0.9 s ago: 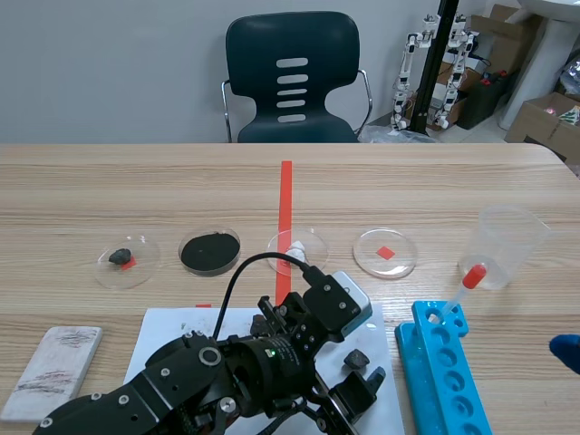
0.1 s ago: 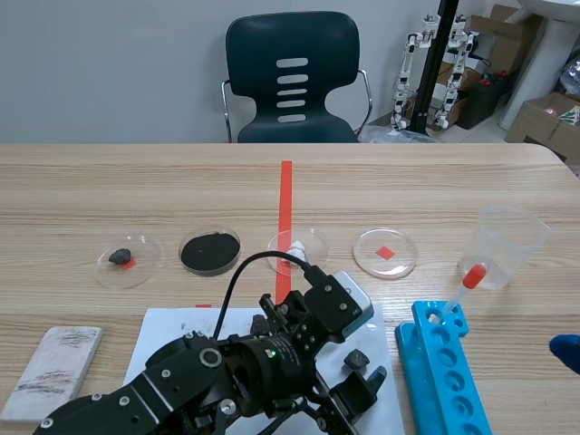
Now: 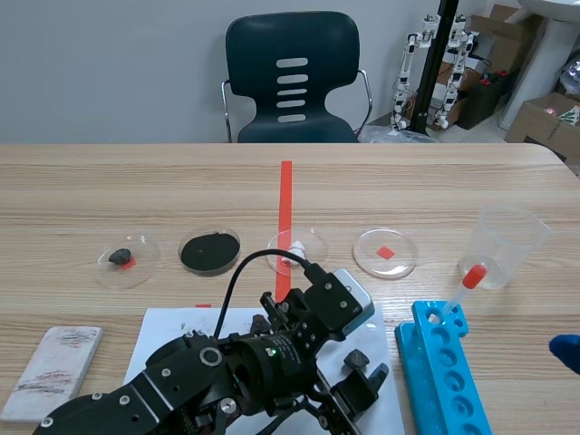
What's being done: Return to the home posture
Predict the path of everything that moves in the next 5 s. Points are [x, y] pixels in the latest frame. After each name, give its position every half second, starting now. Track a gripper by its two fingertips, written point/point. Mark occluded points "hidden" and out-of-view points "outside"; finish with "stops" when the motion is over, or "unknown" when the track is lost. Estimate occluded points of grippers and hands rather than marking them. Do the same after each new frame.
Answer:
robot's left gripper: [348, 332]/[380, 371] [341, 277]/[394, 342] [333, 267]/[385, 333] [208, 231]/[262, 290] [145, 323]/[206, 425] [161, 229]/[242, 362] [147, 230]/[228, 327] stops

